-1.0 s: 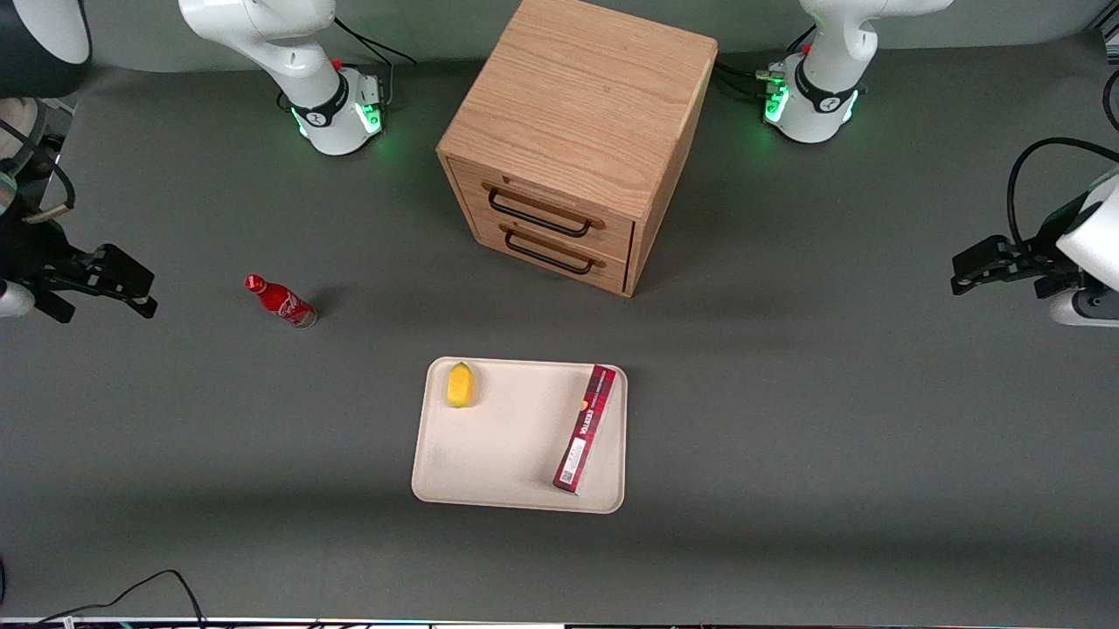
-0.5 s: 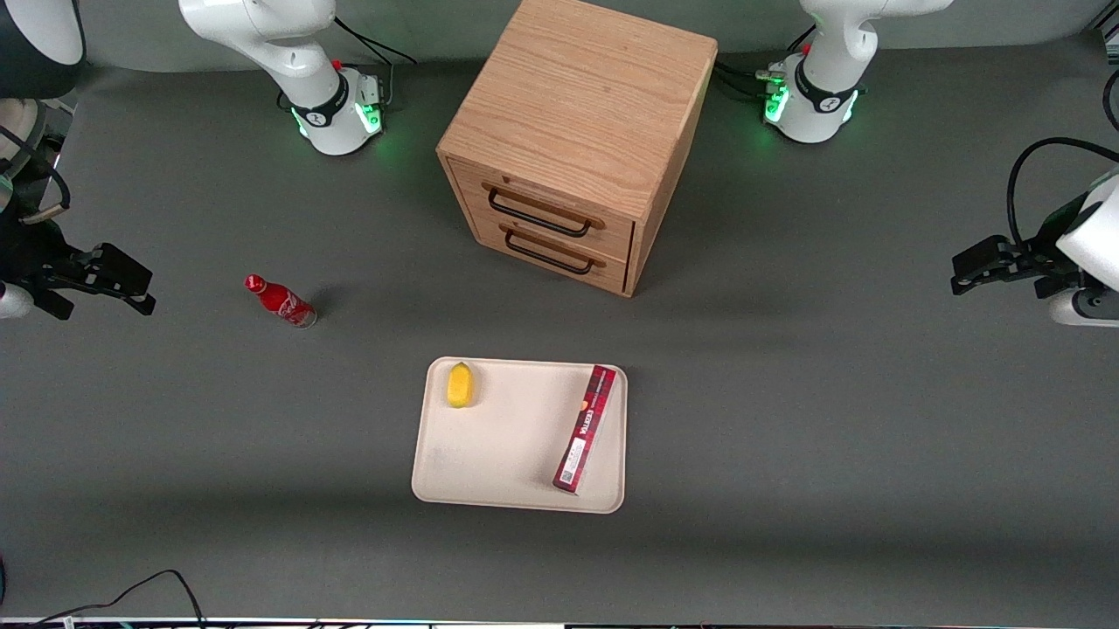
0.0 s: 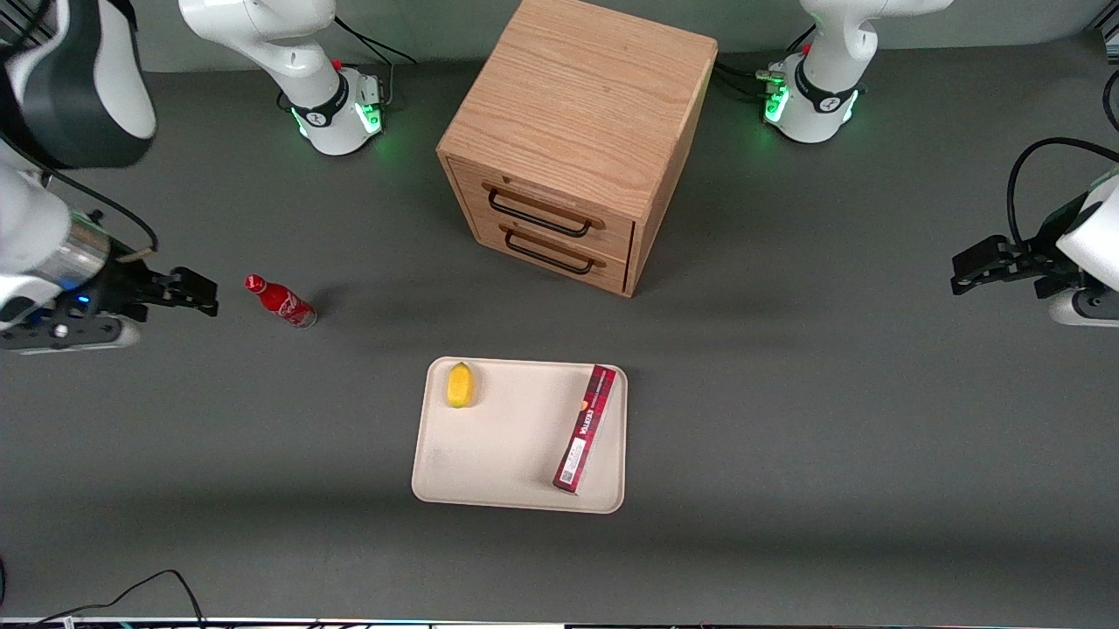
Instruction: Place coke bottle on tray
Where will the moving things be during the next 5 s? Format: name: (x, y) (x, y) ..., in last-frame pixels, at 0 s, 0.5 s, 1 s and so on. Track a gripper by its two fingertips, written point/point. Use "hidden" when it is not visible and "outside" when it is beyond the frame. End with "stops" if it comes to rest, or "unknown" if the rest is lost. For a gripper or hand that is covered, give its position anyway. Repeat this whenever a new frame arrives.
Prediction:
red coke bottle: (282, 302) (282, 302) (282, 302) (282, 302) (304, 330) (328, 359) (405, 411) (435, 445) stops
gripper: (148, 315)/(213, 311) (190, 313)/(245, 305) (214, 302)/(256, 293) (241, 294)/(270, 288) (253, 294)/(268, 291) (293, 343)/(311, 340) (393, 407)/(411, 406) (405, 432)/(422, 432) (380, 435)/(426, 436) (213, 349)/(282, 351) (68, 261)/(141, 262)

